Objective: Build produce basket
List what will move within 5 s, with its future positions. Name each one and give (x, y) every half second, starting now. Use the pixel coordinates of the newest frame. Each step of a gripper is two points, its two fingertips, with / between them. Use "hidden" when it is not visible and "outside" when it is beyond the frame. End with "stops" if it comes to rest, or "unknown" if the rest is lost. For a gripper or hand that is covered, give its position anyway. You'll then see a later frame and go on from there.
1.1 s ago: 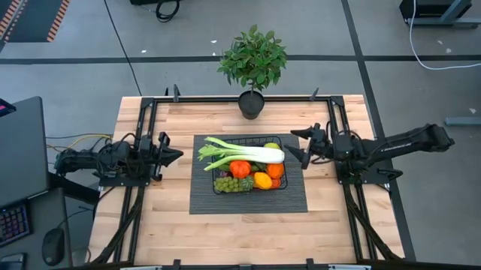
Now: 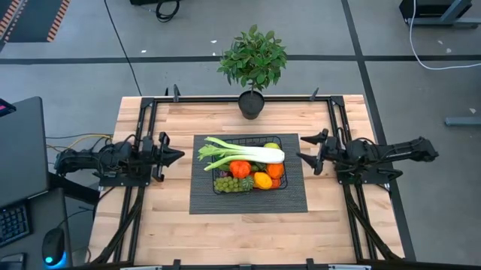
robot's right gripper: (296, 153)/(300, 138) (297, 163)/(297, 148) (297, 155)/(297, 155) stops

